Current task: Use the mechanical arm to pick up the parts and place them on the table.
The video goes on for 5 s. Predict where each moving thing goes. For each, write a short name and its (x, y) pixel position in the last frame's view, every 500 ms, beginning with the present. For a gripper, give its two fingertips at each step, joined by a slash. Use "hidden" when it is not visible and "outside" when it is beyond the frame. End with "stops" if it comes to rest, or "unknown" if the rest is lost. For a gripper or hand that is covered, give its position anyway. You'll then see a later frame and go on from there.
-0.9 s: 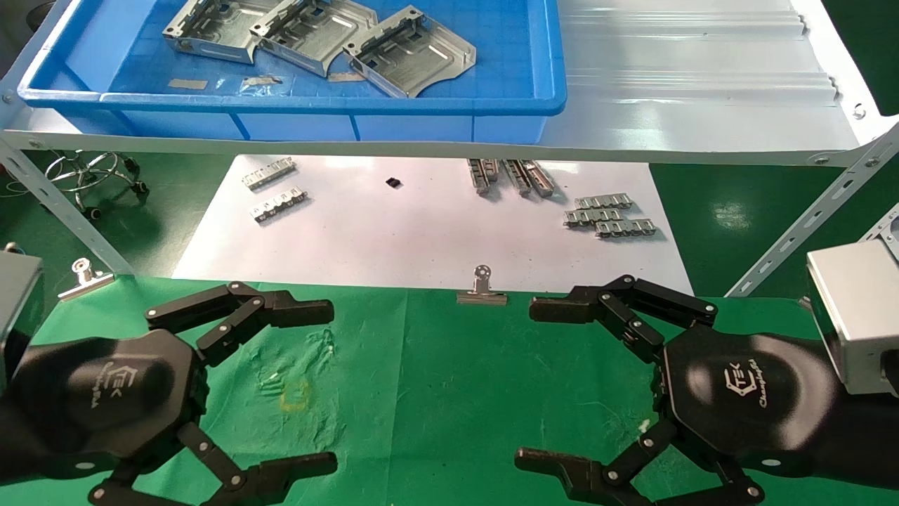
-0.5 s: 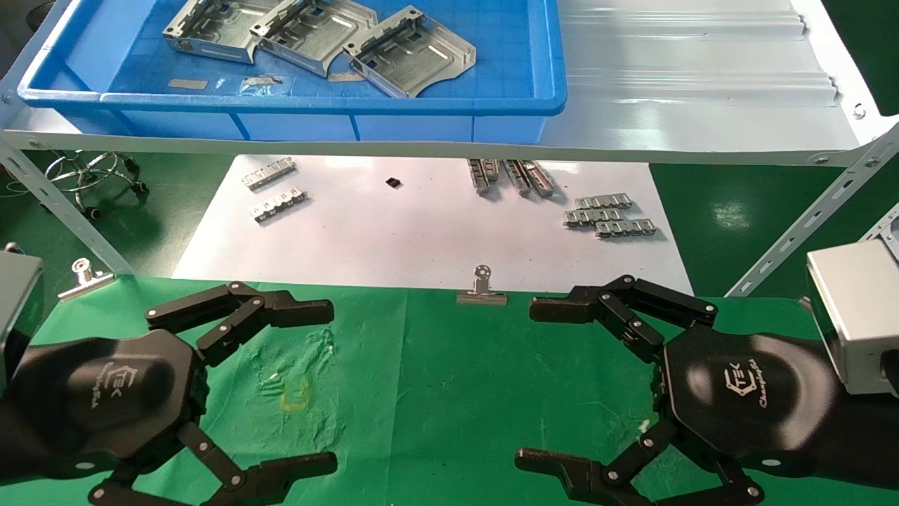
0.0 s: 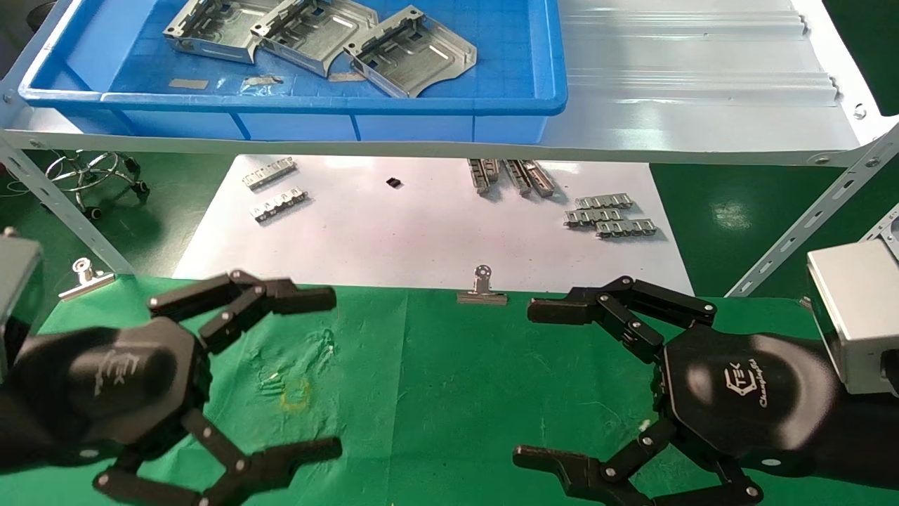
silver metal bracket: (221, 24) (221, 24) (221, 24) (221, 24) (221, 24) (221, 24) (222, 24) (224, 7) (230, 0) (294, 54) (309, 239)
left gripper: (336, 298)/(340, 447) (310, 80)/(353, 159) (254, 23)/(279, 51) (221, 0)/(235, 11) (217, 2)/(222, 15) (222, 11)/(223, 21) (207, 20)/(208, 27) (194, 5)/(196, 11) outside (312, 0)/(316, 6) (305, 184)/(307, 194)
right gripper: (528, 311)/(513, 455) (514, 323)/(500, 433) (503, 350)/(496, 398) (498, 364)/(495, 381) stops

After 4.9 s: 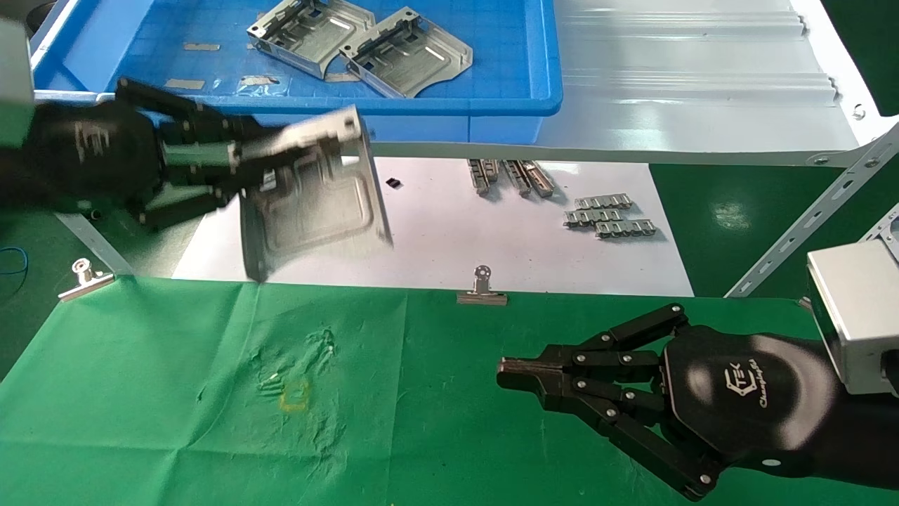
silver metal bracket: (313, 194) (294, 420) (289, 410) (286, 402) stops
left gripper: (306, 141)/(309, 149) (298, 360)/(296, 375) (291, 357)/(289, 372) (287, 352)/(283, 371) (297, 336)/(285, 380) (307, 311)/(309, 384) (315, 291)/(326, 386) (324, 288)/(334, 399) (333, 308)/(337, 449) (334, 317)/(336, 471) (333, 315)/(336, 467)
right gripper: (497, 367)/(496, 378) (497, 367)/(496, 378) (497, 367)/(496, 378) (497, 367)/(496, 378) (497, 367)/(496, 378) (497, 365)/(496, 379) (502, 347)/(495, 400) (515, 324)/(503, 434) (527, 312)/(514, 454) stops

